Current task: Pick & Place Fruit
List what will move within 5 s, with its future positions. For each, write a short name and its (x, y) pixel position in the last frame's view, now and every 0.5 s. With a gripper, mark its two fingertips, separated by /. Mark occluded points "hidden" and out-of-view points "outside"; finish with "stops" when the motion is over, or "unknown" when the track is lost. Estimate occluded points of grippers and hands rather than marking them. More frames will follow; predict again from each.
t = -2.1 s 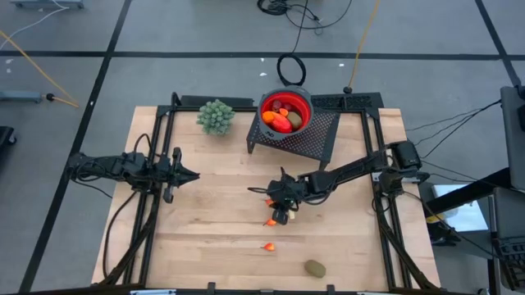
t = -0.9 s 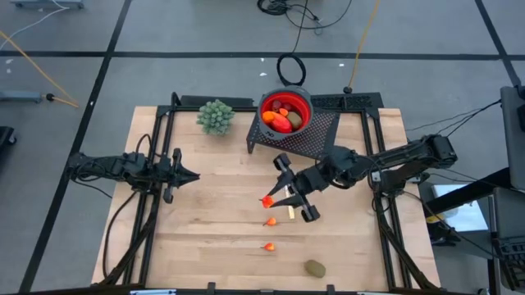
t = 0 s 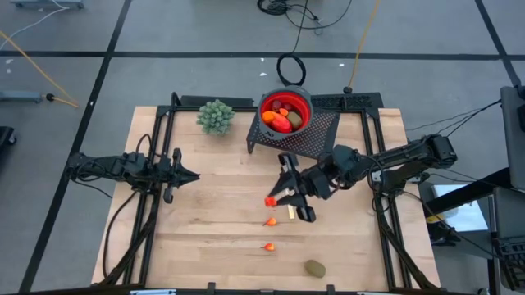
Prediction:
small red-orange pepper: (270, 202) (259, 147) (283, 121) (297, 106) (296, 107) (294, 112) (291, 115) stops
robot's right gripper: (273, 204)/(270, 197) (260, 151)/(261, 146) (285, 121)/(288, 117) (296, 111)/(299, 107) (294, 110)/(297, 107) (292, 114)/(295, 111) (291, 118)/(295, 113) (290, 126)/(292, 121) (288, 159)/(288, 158) (299, 210)/(299, 210) (330, 246)/(330, 246)

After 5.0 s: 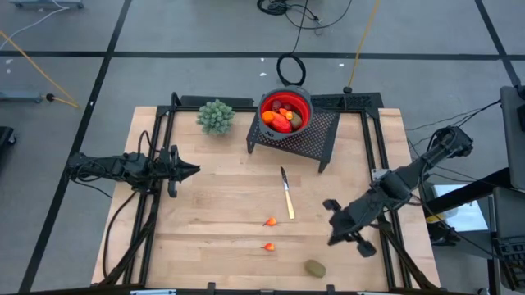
brown kiwi: (315, 268) (315, 268) (315, 268) hidden hidden hidden hidden hidden hidden hidden (299, 257)
robot's right gripper: (330, 246)/(330, 246) (341, 252)/(341, 252) (324, 261)/(324, 261) (321, 268)/(321, 268) (318, 277)/(319, 265) (320, 287)/(321, 267) (319, 283)/(322, 264) (314, 279)/(317, 261) (312, 275)/(315, 259) (312, 272)/(314, 260) (298, 269)/(299, 259)

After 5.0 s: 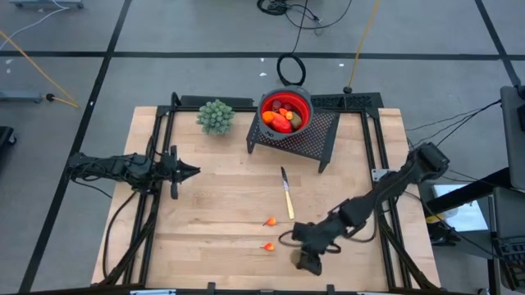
brown kiwi: (299, 257) (288, 237) (283, 222) (286, 214) (281, 190) (279, 143) (287, 111) (290, 100) stops
robot's right gripper: (298, 269)/(299, 259) (282, 247)/(278, 236) (284, 234)/(275, 219) (289, 224)/(280, 207) (277, 201)/(273, 184) (272, 145)/(278, 132) (283, 111)/(291, 100) (287, 98)/(294, 89) (280, 103)/(287, 95) stops

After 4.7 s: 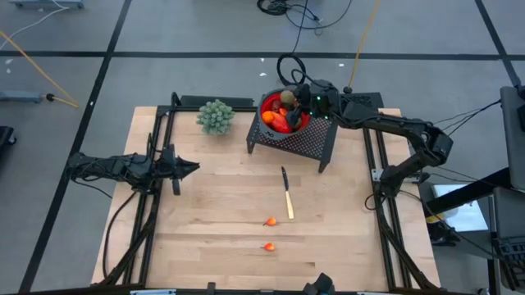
robot's right gripper: (281, 103)/(288, 94) (280, 104)/(288, 94) (283, 106)/(289, 95) (283, 139)/(284, 133) (283, 166)/(283, 166) (284, 182)/(284, 182) (283, 199)/(283, 199) (287, 203)/(287, 203) (290, 213)/(290, 213) (288, 209)/(289, 209) (284, 212)/(289, 210)

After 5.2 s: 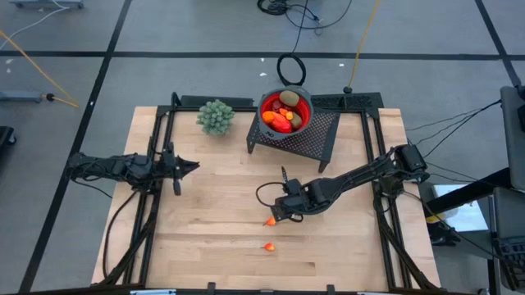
knife with cream handle: (287, 193) (287, 193) (288, 193) (289, 193) (289, 193) (289, 193) (289, 192) (290, 192) (286, 196) (265, 202) (244, 202)
robot's right gripper: (284, 211)/(292, 209) (285, 211)/(294, 208) (286, 211)/(294, 209) (286, 212)/(293, 210) (289, 211)/(293, 210) (294, 210)/(297, 209) (293, 211)/(296, 210) (291, 210)/(295, 209) (293, 214)/(296, 212) (277, 219)/(279, 217) (253, 220)/(253, 217)

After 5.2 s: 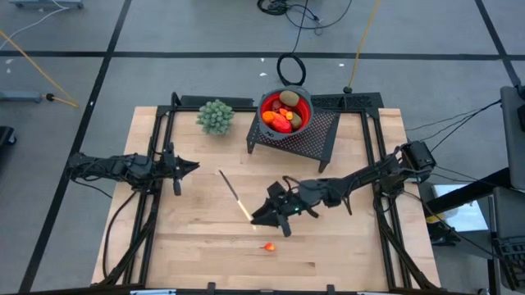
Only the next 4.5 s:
knife with cream handle: (238, 200) (243, 202) (238, 196) (273, 171) (304, 150) (328, 135) (328, 134) (325, 133) stops
robot's right gripper: (251, 222)/(250, 219) (254, 222)/(252, 219) (250, 218)/(250, 215) (277, 200)/(279, 198) (309, 169)/(311, 168) (324, 157)/(327, 157) (323, 151)/(326, 152) (317, 147)/(321, 149) stops

